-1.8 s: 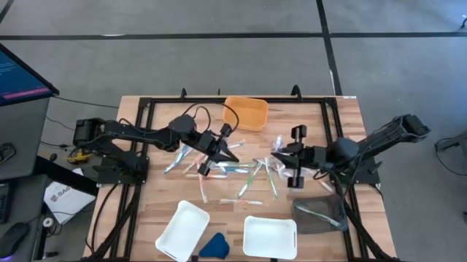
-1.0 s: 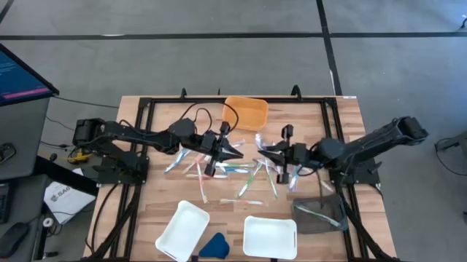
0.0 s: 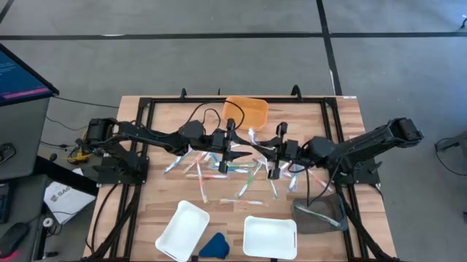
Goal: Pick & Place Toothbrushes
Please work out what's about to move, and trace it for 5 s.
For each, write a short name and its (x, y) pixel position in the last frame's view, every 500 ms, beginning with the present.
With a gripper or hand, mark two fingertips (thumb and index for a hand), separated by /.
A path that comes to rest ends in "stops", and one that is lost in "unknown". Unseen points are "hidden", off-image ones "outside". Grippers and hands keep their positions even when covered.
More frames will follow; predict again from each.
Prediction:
wrapped pink toothbrush: (255, 143) (254, 143) (253, 142) (253, 140) (252, 139) (252, 138) (250, 138) (249, 138) (249, 138) (246, 137) (244, 132)
robot's left gripper: (254, 146)/(252, 153) (254, 146)/(252, 153) (258, 147)/(256, 154) (257, 143)/(257, 151) (257, 142)/(257, 150) (258, 140)/(257, 147) (264, 142)/(264, 149) (264, 143)/(264, 150) (264, 147)/(264, 147) (260, 144)/(260, 145) (255, 141)/(255, 142)
robot's right gripper: (252, 144)/(252, 143) (251, 144)/(252, 143) (251, 144)/(251, 143) (250, 140)/(251, 140) (250, 141)/(250, 140) (250, 141)/(251, 139) (247, 141)/(247, 139) (247, 141)/(248, 139) (247, 140)/(248, 138) (248, 139)/(250, 135) (249, 137)/(252, 130)

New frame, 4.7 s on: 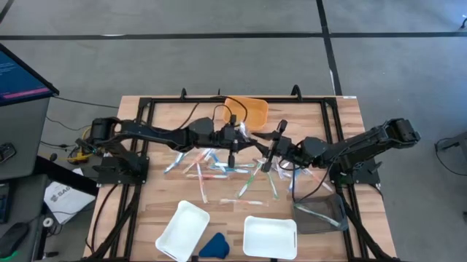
wrapped pink toothbrush: (244, 137) (244, 128) (243, 120) (244, 105) (249, 93) (259, 104) (252, 103) (252, 106) (249, 110) (248, 114) (248, 114)
robot's left gripper: (257, 143)/(257, 144) (255, 138)/(255, 139) (250, 129)/(250, 129) (241, 108)/(241, 108) (246, 102)/(246, 103) (246, 111)/(246, 111) (237, 110)/(237, 110) (235, 114)/(235, 115) (234, 116)/(234, 117) (232, 108)/(233, 113) (238, 100)/(239, 106)
robot's right gripper: (249, 137)/(251, 132) (249, 138)/(252, 130) (257, 129)/(262, 122) (267, 133)/(273, 126) (272, 140)/(278, 132) stops

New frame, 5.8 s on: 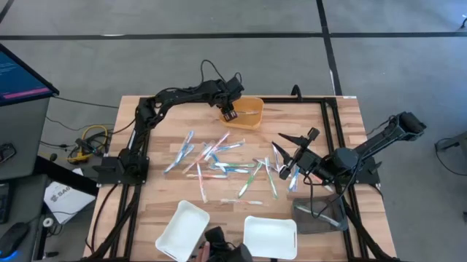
wrapped pink toothbrush: (244, 113) (244, 113) (243, 113) (243, 117) (239, 122) stops
human hand: (201, 250)/(207, 242) (204, 255)/(212, 247) (200, 253)/(207, 245) (203, 259)/(209, 252) (201, 260)/(207, 253) (203, 260)/(209, 254) outside outside outside outside outside
robot's left gripper: (224, 102)/(227, 107) (228, 107)/(231, 112) (224, 103)/(227, 108) (227, 109)/(229, 114) (223, 116)/(225, 121) (228, 107)/(230, 112) (237, 102)/(239, 108) (234, 124)/(236, 131) (243, 152)/(241, 159) (248, 146)/(247, 154) (237, 140)/(236, 149)
robot's right gripper: (273, 143)/(278, 135) (273, 143)/(278, 135) (273, 140)/(278, 132) (273, 133)/(279, 126) (273, 133)/(279, 126) (272, 133)/(277, 126) (263, 144)/(267, 136) (261, 152)/(264, 143) (258, 133)/(262, 125) (255, 131)/(258, 123) (256, 145)/(258, 136)

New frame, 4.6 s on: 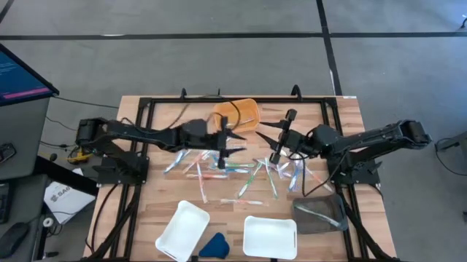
robot's left gripper: (247, 140)/(246, 148) (238, 142)/(237, 150) (237, 144)/(237, 152) (237, 144)/(237, 152) (238, 143)/(238, 151) (237, 147)/(236, 155) (237, 153)/(235, 161) (236, 153)/(234, 160) (236, 142)/(235, 149) (231, 124)/(232, 131) (228, 114)/(231, 121)
robot's right gripper: (256, 132)/(260, 123) (256, 146)/(258, 137) (256, 153)/(258, 144) (254, 159)/(255, 151) (256, 160)/(256, 153) (257, 165)/(257, 158) (257, 158)/(258, 153) (257, 160)/(258, 154) (257, 160)/(258, 154) (257, 160)/(258, 154) (257, 156)/(258, 150)

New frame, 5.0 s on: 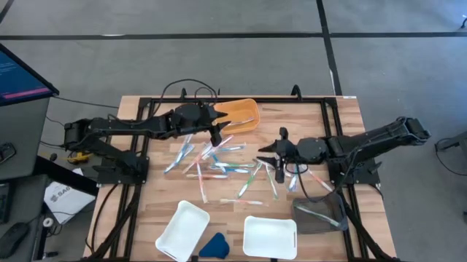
robot's left gripper: (228, 114)/(231, 121) (230, 97)/(233, 104) (223, 79)/(227, 86) (225, 82)/(229, 89) (229, 90)/(232, 98) (232, 115)/(234, 123) (227, 145)/(229, 152) (224, 139)/(227, 145) (213, 131)/(218, 136) (181, 130)/(186, 133) (183, 138)/(188, 141)
robot's right gripper: (257, 156)/(258, 150) (256, 126)/(258, 121) (261, 102)/(264, 97) (257, 99)/(260, 95) (255, 113)/(257, 107) (253, 130)/(255, 125) (260, 169)/(260, 163) (263, 178)/(262, 173) stops

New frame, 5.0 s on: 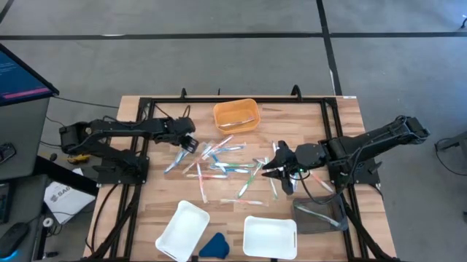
wrapped blue toothbrush: (185, 146) (185, 146) (184, 146) (184, 144) (188, 130) (193, 110) (198, 90) (204, 94) (211, 105) (213, 142) (196, 182)
robot's left gripper: (183, 138)/(188, 141) (183, 142)/(188, 145) (185, 142)/(185, 142) (188, 137)/(188, 137) (192, 127)/(192, 127) (202, 105)/(202, 105) (201, 84)/(201, 84) (200, 85)/(200, 85) (213, 104)/(213, 104) (215, 142)/(215, 142) (195, 192)/(195, 192)
robot's right gripper: (262, 175)/(262, 169) (262, 175)/(262, 169) (263, 175)/(262, 169) (263, 175)/(262, 169) (262, 172)/(262, 166) (258, 146)/(258, 140) (259, 105)/(261, 99) (260, 87)/(263, 82) (254, 108)/(256, 102) (258, 136)/(259, 130) (260, 160)/(260, 155)

